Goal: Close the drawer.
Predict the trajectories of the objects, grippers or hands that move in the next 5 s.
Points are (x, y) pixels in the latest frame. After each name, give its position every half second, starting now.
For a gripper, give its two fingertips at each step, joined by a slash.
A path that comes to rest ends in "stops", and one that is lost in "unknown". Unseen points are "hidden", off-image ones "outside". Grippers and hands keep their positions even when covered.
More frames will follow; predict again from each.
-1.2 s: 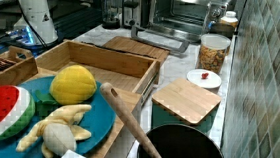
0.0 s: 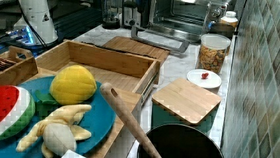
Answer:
wooden drawer: (101, 71) (101, 71) (101, 71) (101, 71) (101, 71) (97, 73) (89, 81) (76, 94) (63, 107) stops
black robot gripper: outside outside (137, 30)/(140, 31) (131, 39)/(133, 40) (124, 49)/(127, 49) (118, 54)/(121, 54) (110, 60)/(113, 60) (100, 71)/(104, 72) (90, 82)/(94, 83) (92, 82)/(96, 83) (93, 82)/(97, 83)

